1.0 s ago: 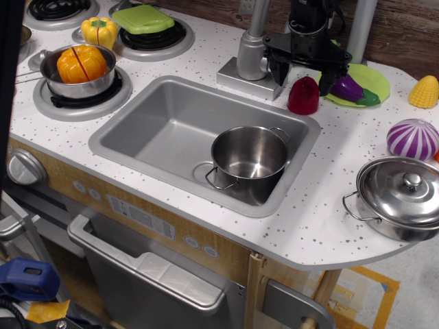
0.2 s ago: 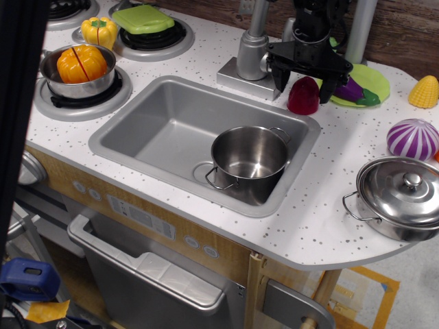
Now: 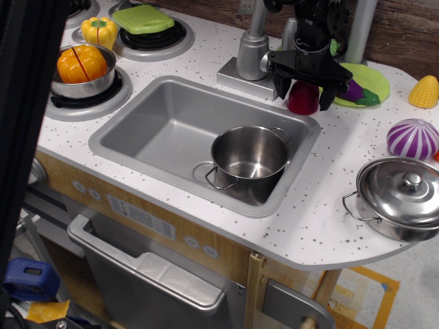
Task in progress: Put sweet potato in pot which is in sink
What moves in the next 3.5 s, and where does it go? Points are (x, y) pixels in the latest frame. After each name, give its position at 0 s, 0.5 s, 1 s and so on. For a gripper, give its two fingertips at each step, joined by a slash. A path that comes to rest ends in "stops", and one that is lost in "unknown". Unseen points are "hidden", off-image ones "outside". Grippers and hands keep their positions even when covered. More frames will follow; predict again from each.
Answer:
dark red toy sweet potato: (303, 96) (304, 96) (309, 97) (304, 92) (298, 84) (278, 97) (253, 126) (259, 171)
black robot gripper: (282, 98)/(323, 110) (286, 98)/(327, 109) (292, 97)/(327, 106) (287, 89)/(321, 103) (281, 80)/(316, 97) (260, 93)/(297, 109) (235, 124)/(272, 136) (230, 130)/(278, 145)

